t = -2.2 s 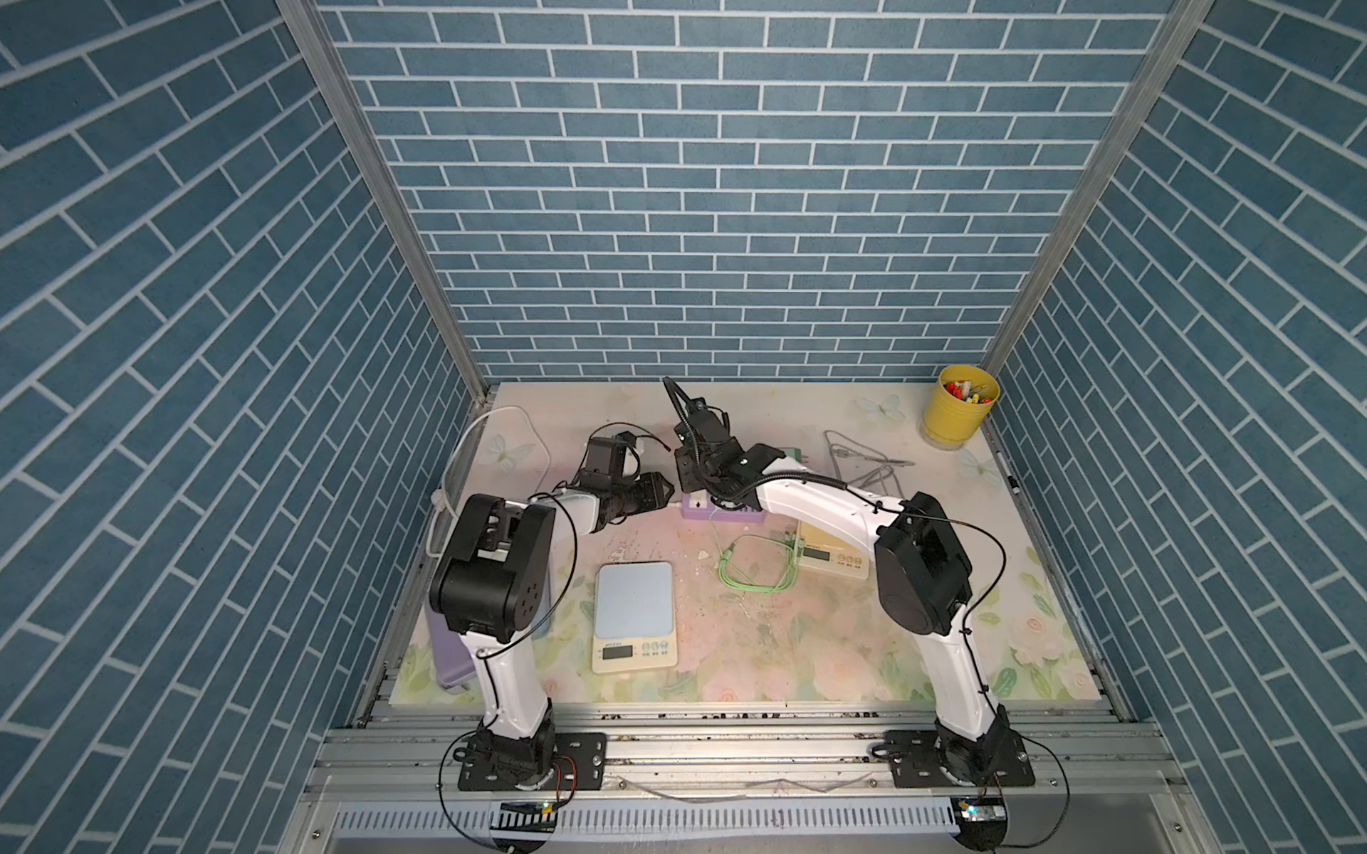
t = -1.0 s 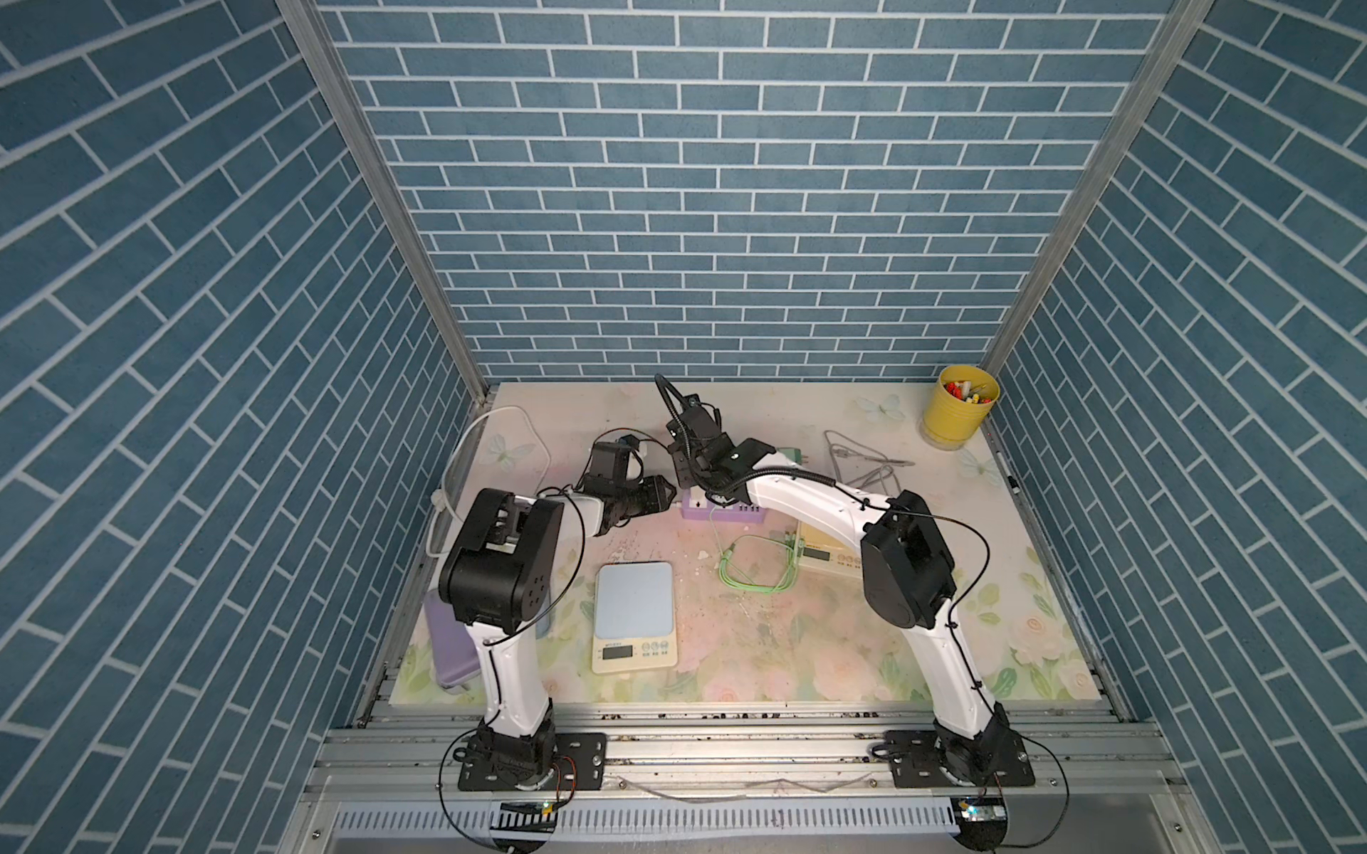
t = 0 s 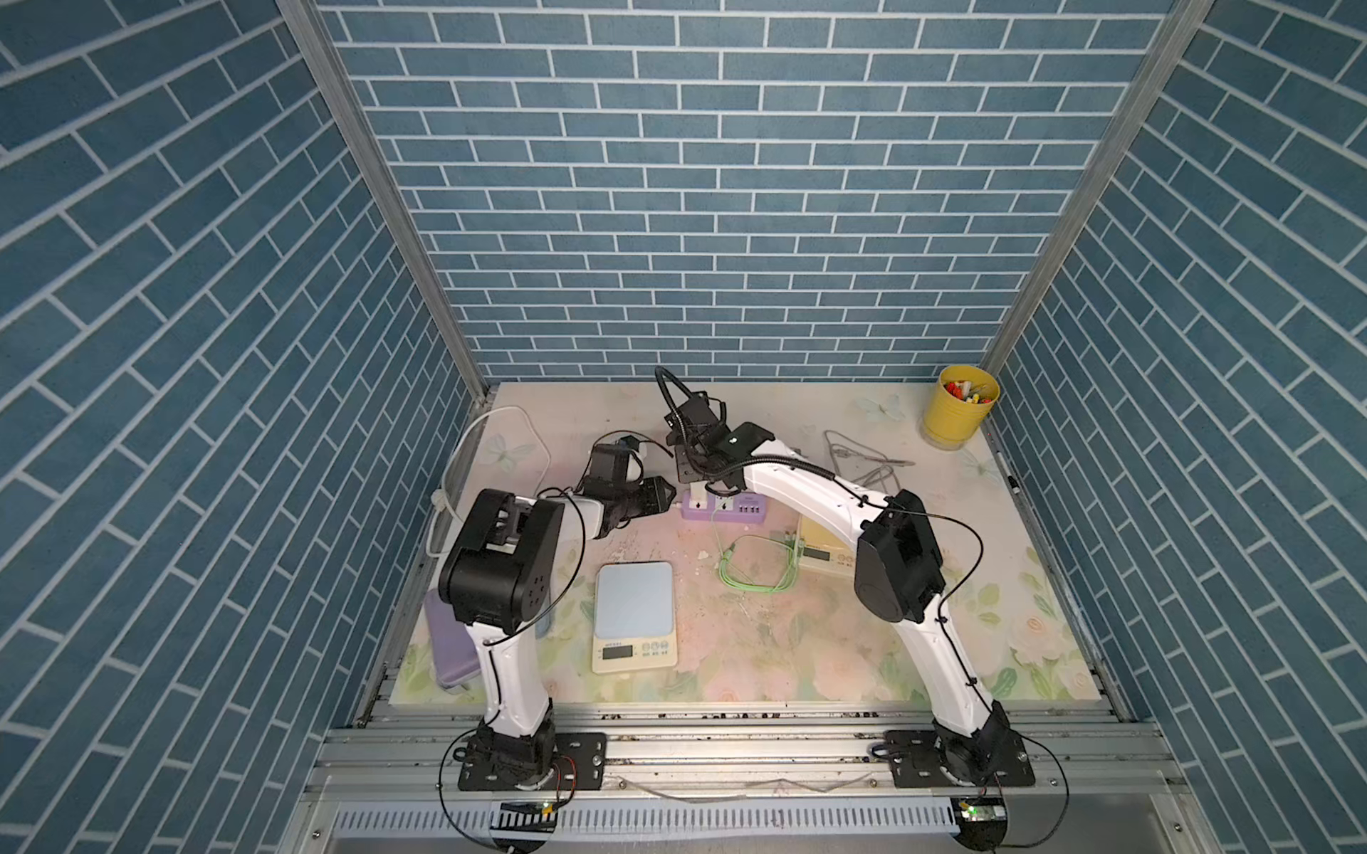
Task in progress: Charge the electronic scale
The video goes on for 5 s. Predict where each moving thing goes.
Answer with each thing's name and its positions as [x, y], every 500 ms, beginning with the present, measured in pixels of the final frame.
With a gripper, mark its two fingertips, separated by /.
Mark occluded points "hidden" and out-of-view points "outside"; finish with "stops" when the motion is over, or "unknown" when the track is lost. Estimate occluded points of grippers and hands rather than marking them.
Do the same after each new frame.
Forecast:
robot's left gripper: [656, 497]/[675, 493] [656, 497]/[674, 494] [656, 498]/[673, 496] [655, 500]/[671, 497] [654, 501]/[670, 499] [651, 505]/[668, 502] [641, 496]/[664, 494] [709, 463]/[724, 482] [736, 476]/[741, 488] stops
robot's right gripper: [696, 464]/[699, 463] [698, 467]/[700, 466] [696, 469]/[699, 468] [697, 472]/[700, 471] [696, 472]/[699, 472] [693, 465]/[696, 464] [706, 461]/[709, 460] [721, 451]/[723, 450] [720, 460]/[721, 460] [727, 463]/[728, 463] [732, 461]/[742, 455]

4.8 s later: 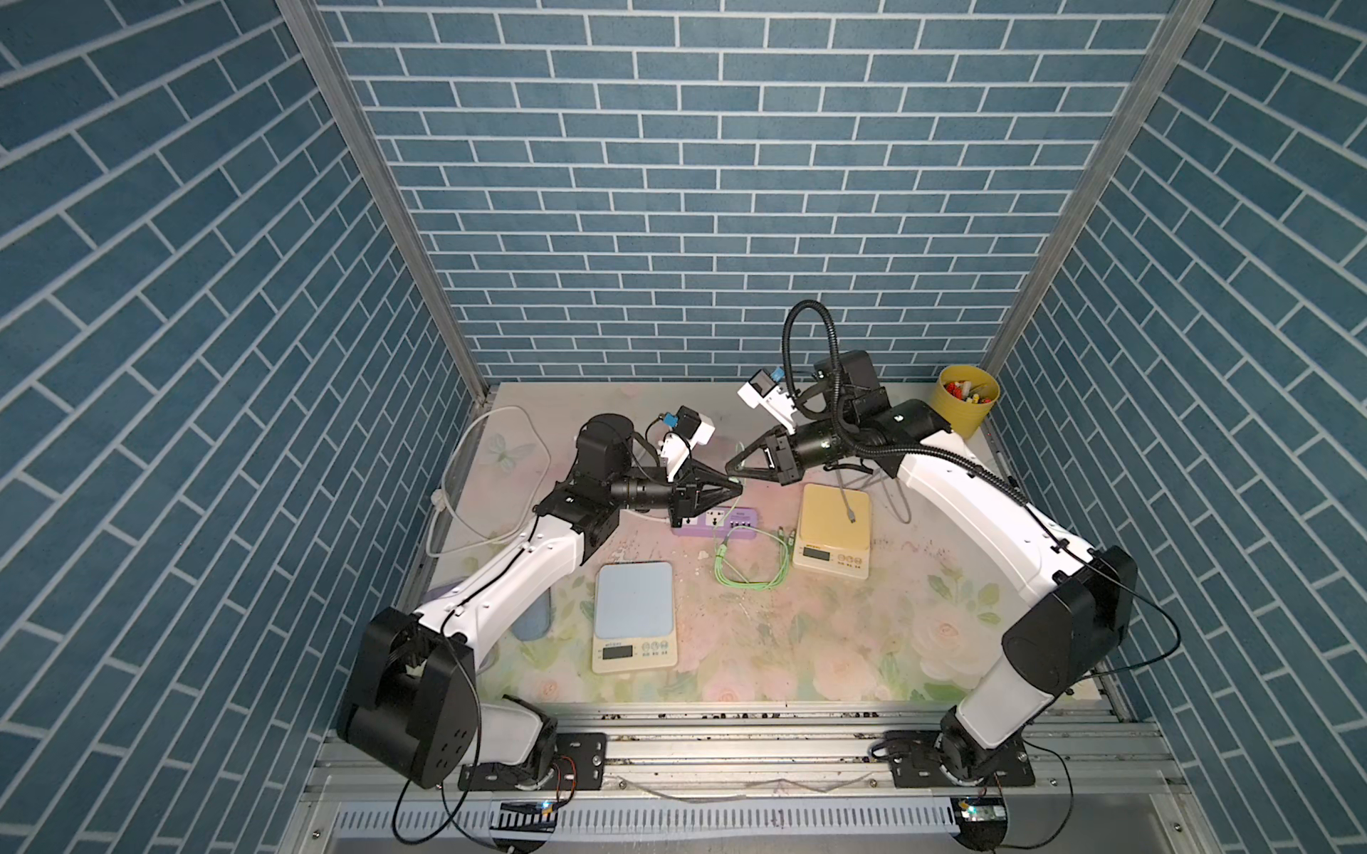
robot's left gripper: [740, 486]/[741, 489] [719, 482]/[722, 485] [706, 479]/[709, 482] [705, 484]/[708, 487] [653, 481]/[682, 495] [640, 503]/[664, 503] stops
robot's right gripper: [729, 468]/[730, 467] [747, 461]/[767, 466] [712, 466]/[731, 473] [703, 467]/[705, 468] [696, 455]/[697, 454] [670, 465]/[671, 464] [672, 464]/[673, 463] [672, 469]/[673, 468] [682, 465]/[684, 464] [680, 475]/[681, 473] [679, 479]/[681, 478]

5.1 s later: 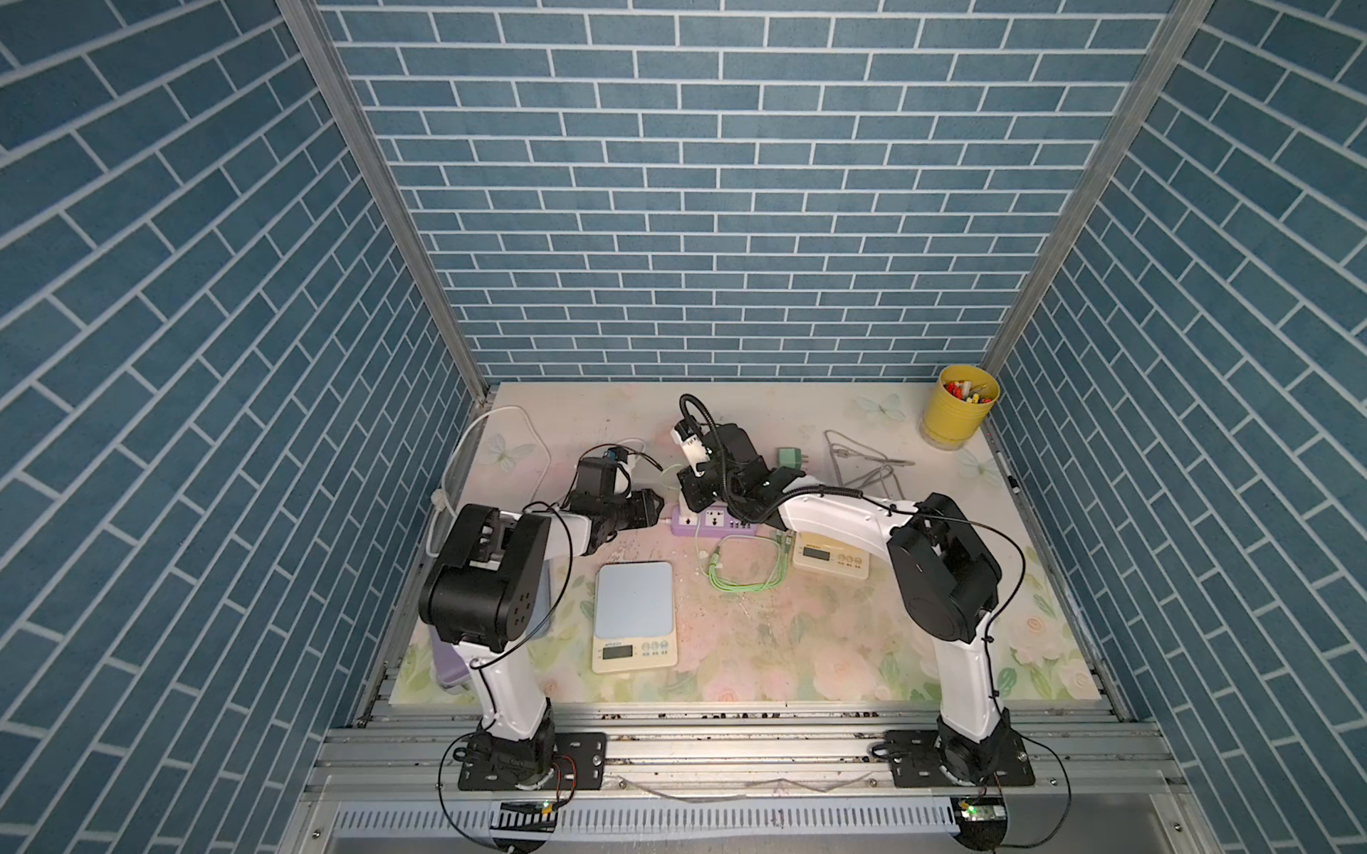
robot's left gripper: [639, 507]/[661, 504] [635, 513]/[657, 509] [625, 493]/[650, 491] [705, 523]/[735, 539] [740, 576]/[759, 594] [714, 598]/[717, 601] [727, 603]/[728, 605] [722, 585]/[743, 606] [677, 513]/[705, 532] [698, 482]/[714, 498] [711, 484]/[721, 491]
robot's right gripper: [679, 481]/[681, 480] [679, 483]/[681, 481] [683, 462]/[707, 449] [796, 521]/[821, 520] [808, 563]/[833, 570] [793, 561]/[819, 572] [751, 556]/[775, 569] [769, 562]/[771, 562] [790, 522]/[792, 521] [763, 527]/[764, 525] [758, 521]/[759, 519]

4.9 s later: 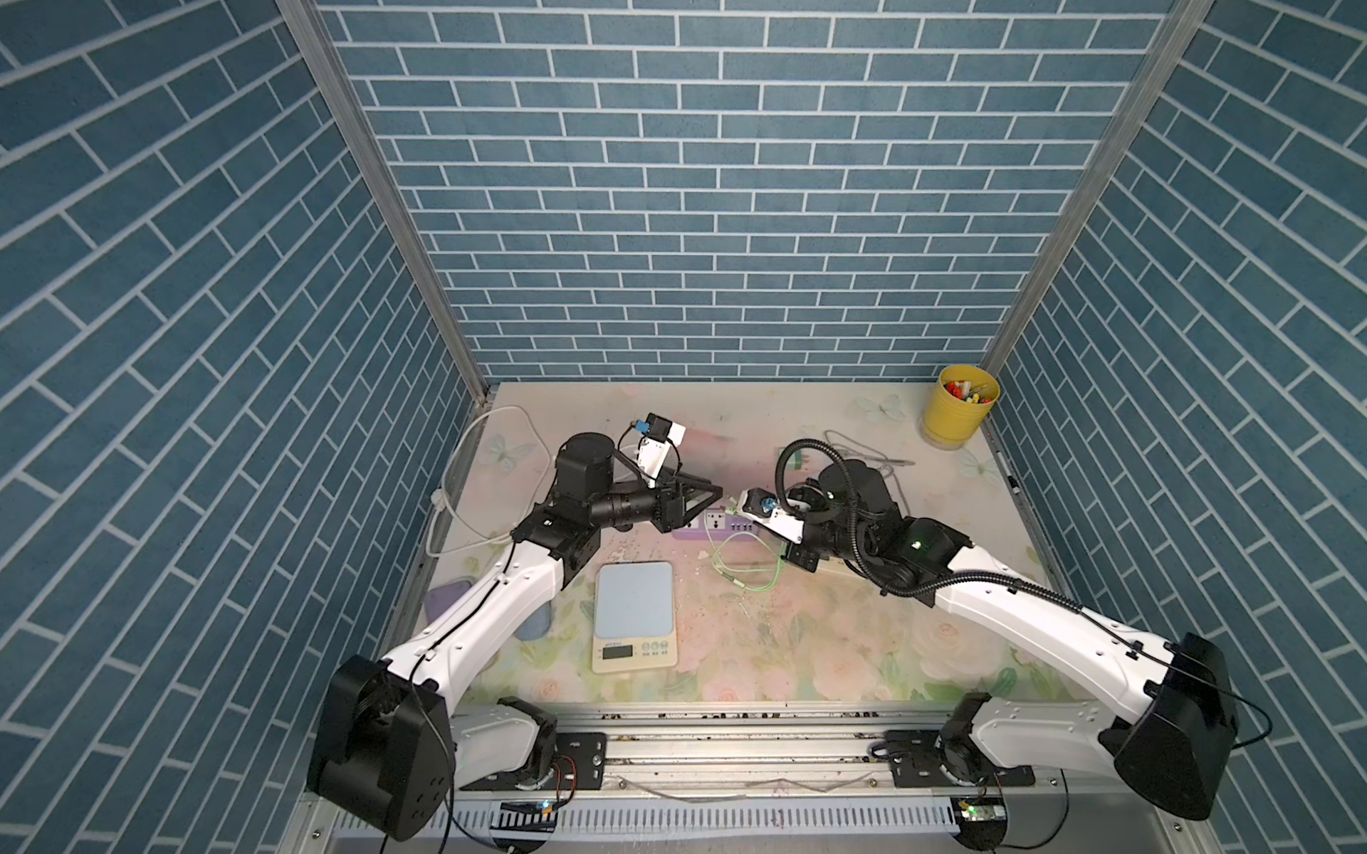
green charging cable: [743, 555] [741, 553] [741, 553] [724, 555] [722, 564] [722, 569] [722, 570] [753, 566] [746, 578] [736, 591] [738, 603]
robot's left gripper: [710, 484]/[721, 491] [713, 492]/[721, 494] [723, 498]/[730, 499] [727, 507]/[728, 507] [737, 517]/[738, 517] [737, 521]/[739, 521] [738, 518]/[739, 518] [664, 512]/[695, 517] [580, 597]/[622, 592] [583, 614]/[624, 602] [587, 616]/[627, 603]
robot's right gripper: [757, 521]/[758, 519] [758, 516]/[759, 514] [756, 517]/[757, 515] [755, 532]/[767, 504] [778, 525]/[790, 507] [750, 537]/[756, 523] [743, 530]/[744, 526] [786, 501]/[787, 498] [732, 590]/[733, 587] [696, 632]/[696, 629] [706, 651]/[707, 648]

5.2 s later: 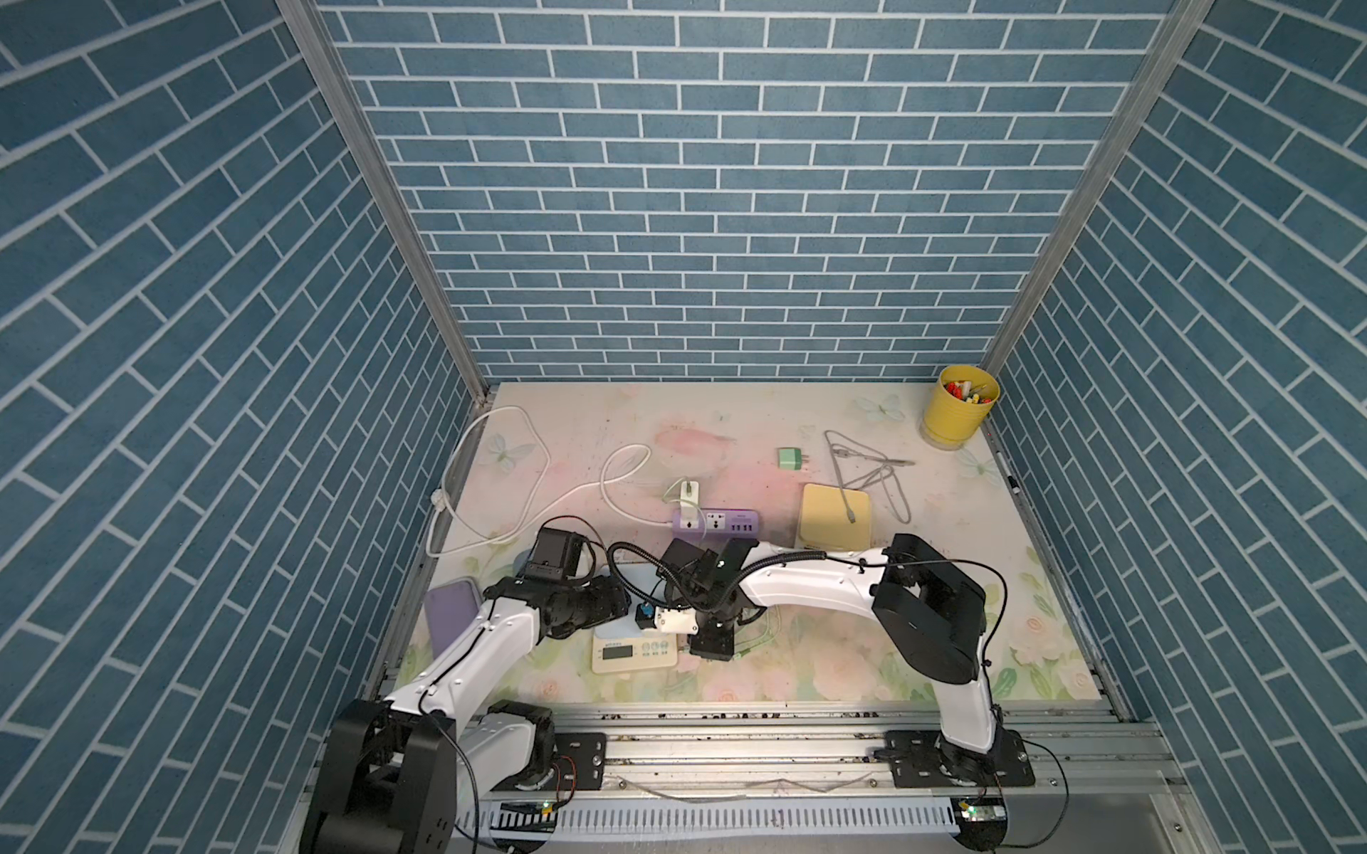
robot's right gripper: [700, 653]/[700, 651] [697, 650]/[698, 647] [694, 652]/[695, 649] [691, 655]/[691, 652] [692, 646]/[692, 643] [691, 594]/[692, 591] [702, 627]/[702, 624] stops

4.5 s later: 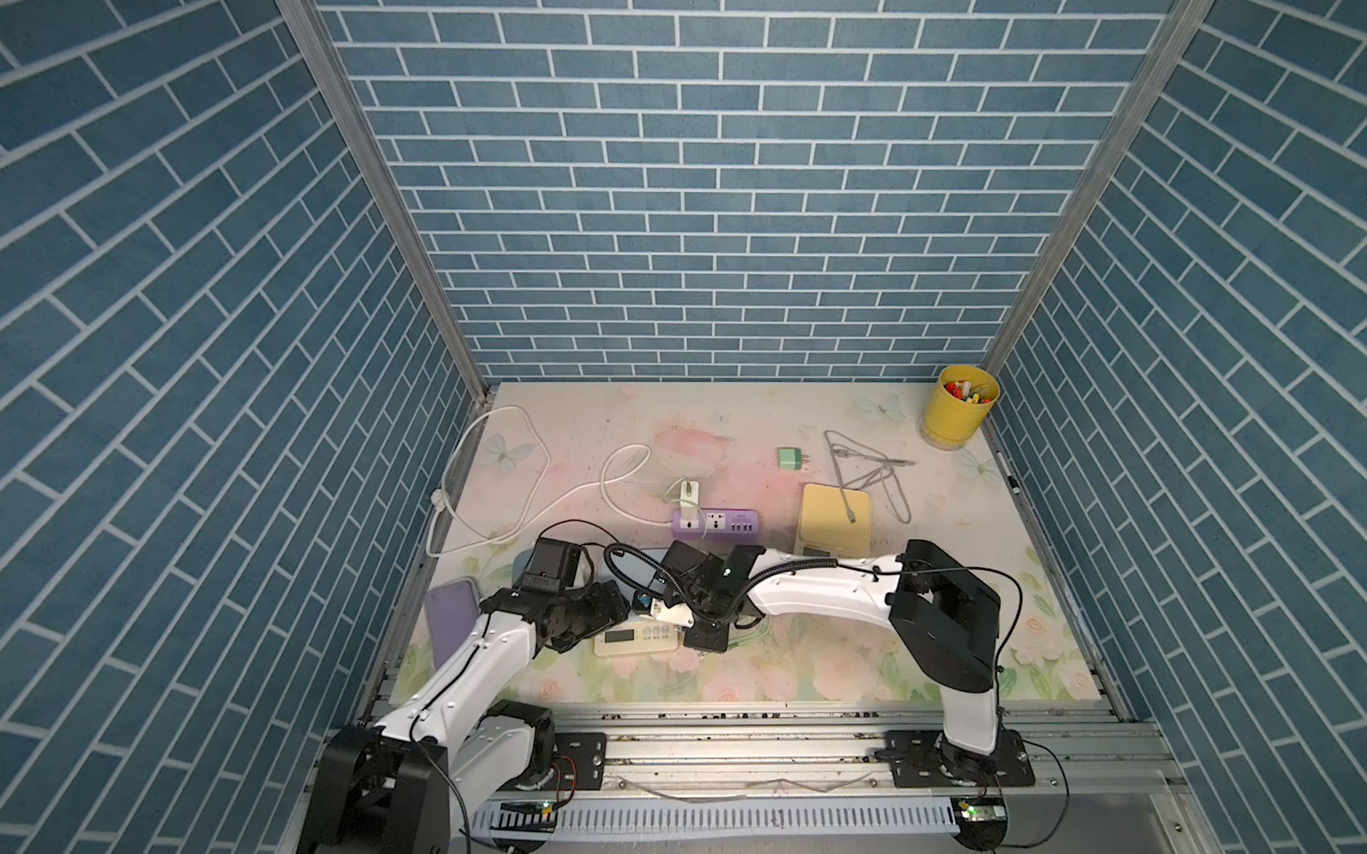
electronic scale with blue platform: [634, 602] [636, 602] [636, 601] [636, 600] [636, 598] [636, 596] [638, 592] [635, 585] [630, 580] [624, 577] [611, 578]
robot's right gripper: [694, 632]/[694, 629] [698, 636]/[698, 633] [695, 639]/[695, 636] [691, 641]/[691, 638] [691, 640]/[692, 637] [695, 634]/[695, 632] [692, 633]/[693, 630] [689, 626]/[690, 623] [682, 618]/[683, 616] [681, 610]/[681, 607] [664, 608]/[665, 605]

